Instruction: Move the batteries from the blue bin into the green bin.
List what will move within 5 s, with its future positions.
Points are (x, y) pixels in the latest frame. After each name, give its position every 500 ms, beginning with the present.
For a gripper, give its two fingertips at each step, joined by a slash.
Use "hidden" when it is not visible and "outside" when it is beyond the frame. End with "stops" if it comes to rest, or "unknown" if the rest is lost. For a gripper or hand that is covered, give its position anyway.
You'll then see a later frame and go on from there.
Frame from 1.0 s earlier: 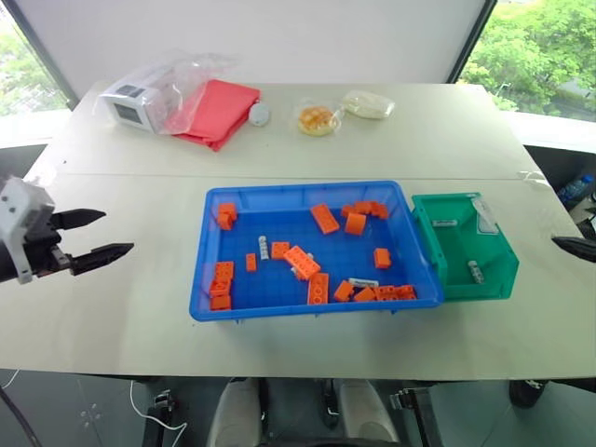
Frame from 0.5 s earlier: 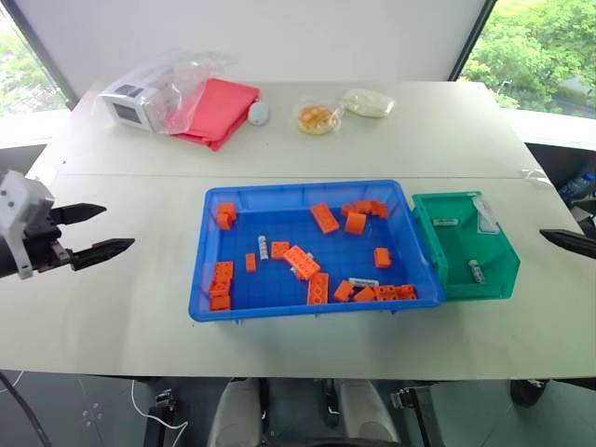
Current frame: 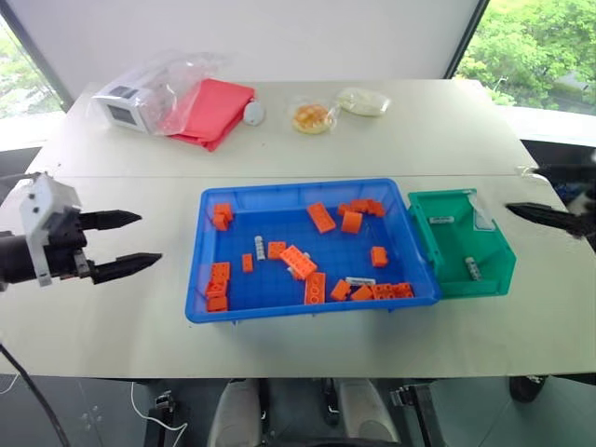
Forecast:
long orange brick: (301, 262) (301, 262) (301, 262) (302, 261) (304, 259) (304, 259) (304, 259) (304, 259) (300, 252) (233, 223) (241, 247)
square orange brick: (279, 250) (279, 250) (279, 250) (280, 249) (281, 248) (281, 248) (281, 248) (281, 248) (276, 250) (256, 255) (259, 255)
small orange brick: (250, 262) (250, 262) (250, 262) (250, 262) (250, 262) (250, 262) (250, 262) (250, 262) (250, 262) (236, 266) (238, 267)
left gripper: (143, 218)/(163, 255) (178, 239)/(185, 287) (181, 244)/(190, 292) (186, 236)/(197, 284) (198, 229)/(207, 276) (214, 228)/(220, 274) (229, 227)/(233, 272) (227, 226)/(234, 271) (228, 223)/(235, 269) (230, 210)/(239, 255) (230, 214)/(240, 257)
right gripper: (532, 170)/(505, 206) (286, 204)/(291, 249) (256, 227)/(263, 267) (259, 232)/(263, 265) (272, 229)/(272, 257) (296, 224)/(288, 254) (320, 220)/(305, 252) (320, 241)/(304, 275) (315, 250)/(306, 268) (250, 225)/(245, 238) (280, 237)/(270, 261)

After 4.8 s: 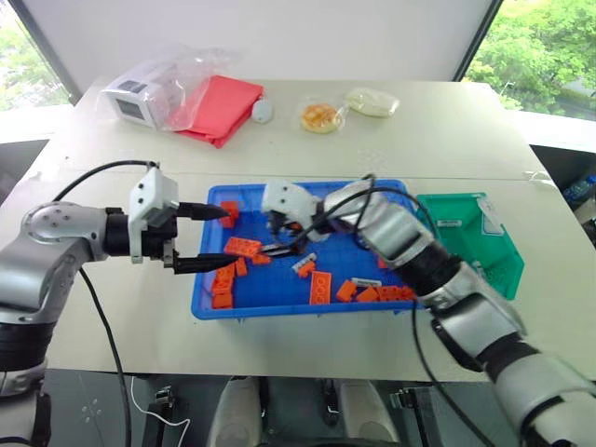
grey battery: (302, 264) (299, 263) (295, 254) (293, 253) (379, 216) (451, 210) (459, 269) (459, 277) stops
grey battery: (363, 282) (363, 282) (363, 282) (363, 282) (363, 282) (363, 282) (363, 282) (363, 282) (361, 277) (387, 218) (436, 224)
left gripper: (230, 214)/(239, 257) (230, 214)/(242, 257) (232, 210)/(242, 255) (233, 210)/(243, 255) (236, 210)/(246, 253) (240, 208)/(250, 250) (243, 205)/(252, 248) (240, 209)/(250, 252) (237, 207)/(248, 251) (239, 203)/(249, 247) (239, 199)/(249, 241)
right gripper: (268, 227)/(258, 250) (297, 252)/(288, 277) (298, 251)/(291, 265) (283, 248)/(281, 257) (371, 211)/(366, 219) (451, 188)/(437, 199) (408, 209)/(393, 237) (358, 236)/(355, 272) (353, 258)/(354, 281) (382, 210)/(379, 223) (444, 189)/(421, 210)

